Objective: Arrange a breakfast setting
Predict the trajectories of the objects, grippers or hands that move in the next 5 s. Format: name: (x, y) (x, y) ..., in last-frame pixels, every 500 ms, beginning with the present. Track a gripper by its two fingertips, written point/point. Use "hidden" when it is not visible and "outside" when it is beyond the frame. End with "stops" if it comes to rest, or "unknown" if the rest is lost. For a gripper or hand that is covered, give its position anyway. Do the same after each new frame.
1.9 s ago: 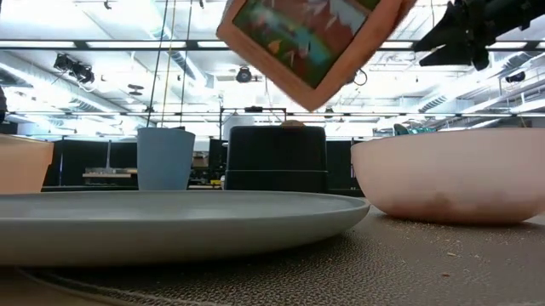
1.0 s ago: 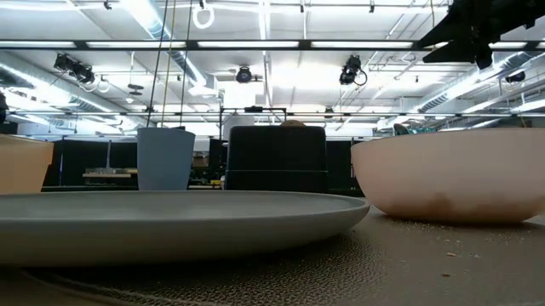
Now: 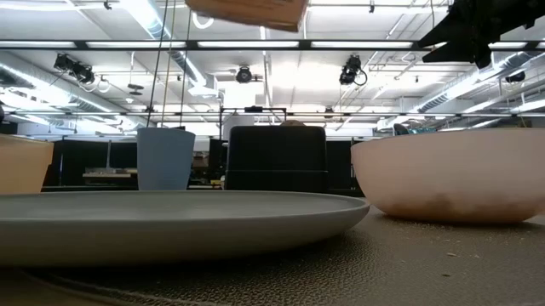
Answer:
orange cereal box: (250, 2) (235, 6) (221, 9) (206, 17) (208, 43) (190, 38) (168, 33) (158, 59) (154, 88) (145, 105) (141, 111)
robot's left gripper: outside outside outside (165, 11)/(165, 11) (167, 37)/(167, 37) (167, 51)/(167, 51) (139, 45)/(139, 45) (136, 77)/(136, 77) (131, 106)/(131, 106) (123, 118)/(123, 118) (122, 126)/(122, 126)
robot's right gripper: (418, 48)/(423, 62) (415, 54)/(419, 68) (415, 53)/(419, 68) (414, 51)/(418, 66) (411, 57)/(415, 71) stops

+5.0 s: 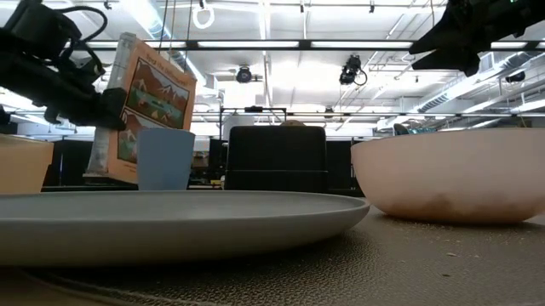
orange cereal box: (141, 110) (141, 120) (142, 121) (141, 122) (141, 116) stops
robot's left gripper: (122, 125)/(122, 125) (121, 142)/(121, 142) (116, 147)/(125, 148) (121, 122)/(133, 123) (128, 80)/(140, 80) (123, 86)/(135, 86) (122, 65)/(140, 64) (132, 40)/(149, 37) outside (155, 9)/outside (161, 47)/(153, 35)
robot's right gripper: (409, 55)/(412, 69) (408, 52)/(411, 67) (408, 52)/(411, 67) (408, 51)/(411, 67) (406, 45)/(409, 62) (406, 45)/(409, 61) (406, 45)/(409, 61) (406, 45)/(409, 62) (406, 44)/(408, 61) (400, 30)/(402, 47) (360, 36)/(368, 48)

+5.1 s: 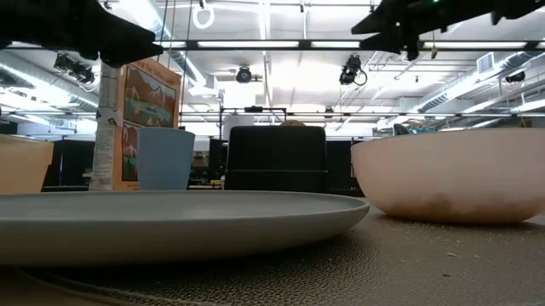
robot's left gripper: (162, 48)/(155, 36) (163, 60)/(158, 50) (163, 61)/(157, 50) (162, 66)/(157, 49) stops
robot's right gripper: (351, 33)/(358, 46) (310, 50)/(320, 63) (278, 47)/(290, 59) (257, 52)/(270, 64) (255, 69)/(269, 81) (251, 70)/(265, 81) (249, 57)/(261, 69) (244, 32)/(255, 45) (245, 36)/(257, 48) (246, 47)/(259, 55) (278, 108)/(289, 108)

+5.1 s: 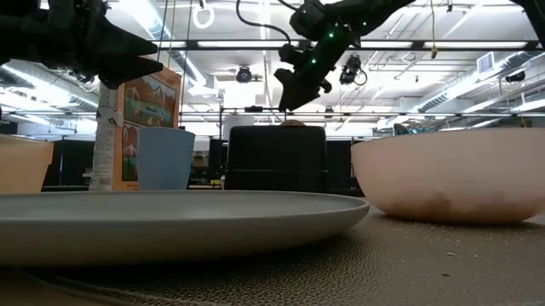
bagel half: (292, 141) (292, 141) (292, 141) (292, 141) (292, 141) (292, 141) (291, 141) (291, 140) (289, 129) (287, 110) (290, 55)
robot's left gripper: (162, 66)/(157, 49) (162, 66)/(157, 49) (162, 66)/(157, 49) (162, 66)/(157, 49) (162, 66)/(158, 49) (162, 66)/(158, 49) (162, 65)/(158, 47) (163, 55)/(158, 33) (165, 24)/(157, 5) (165, 27)/(157, 11) (166, 32)/(160, 18)
robot's right gripper: (279, 109)/(289, 109) (287, 113)/(293, 112) (290, 116)/(293, 114) (288, 118)/(291, 117) (291, 123)/(293, 122) (293, 124)/(294, 124) (293, 124)/(294, 124) (291, 122)/(292, 122) (290, 121)/(291, 121) (293, 93)/(294, 93) (302, 39)/(303, 40)

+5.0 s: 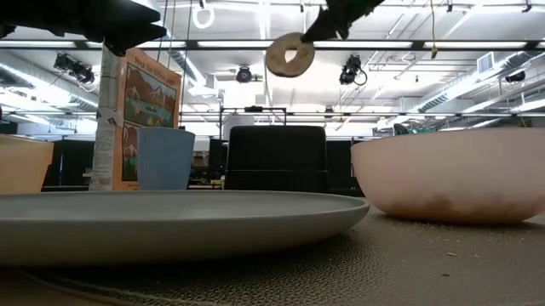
bagel half: (290, 55) (270, 52) (251, 48) (235, 45) (234, 43) (233, 43) (229, 41) (181, 59) (106, 90) (68, 113) (83, 142)
robot's left gripper: (166, 32)/(160, 18) (185, 32)/(184, 20) (208, 42)/(211, 29) (214, 45)/(216, 35) (214, 44)/(215, 41) (214, 44)/(215, 41) (214, 48)/(214, 45) (177, 55)/(174, 49) (87, 78)/(82, 70) (54, 112)/(51, 104) (79, 132)/(77, 124)
robot's right gripper: (302, 39)/(303, 40) (284, 11)/(284, 14) (260, 22)/(260, 24) (253, 26)/(254, 28) (252, 24)/(252, 26) (251, 20)/(252, 25) outside/(267, 11) outside/(300, 3) outside/(313, 14) outside/(308, 12) outside/(306, 8)

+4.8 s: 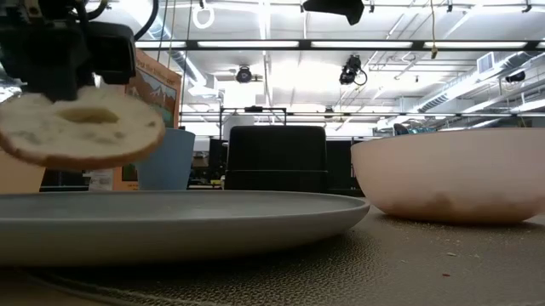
bagel half: (80, 128) (87, 163) (84, 177) (82, 192) (80, 203) stops
robot's left gripper: (76, 112)/(73, 104) (83, 142)/(81, 134) (86, 157)/(77, 130) (108, 132)/(99, 106) (157, 62)/(144, 39) (168, 4)/outside outside outside stops
robot's right gripper: outside/(306, 8) outside/(306, 7) outside/(306, 7) outside/(306, 7) outside/(303, 11) outside/(330, 13) outside outside/(329, 0) outside/(319, 15) (309, 0)/(318, 17) (309, 2)/(319, 18)

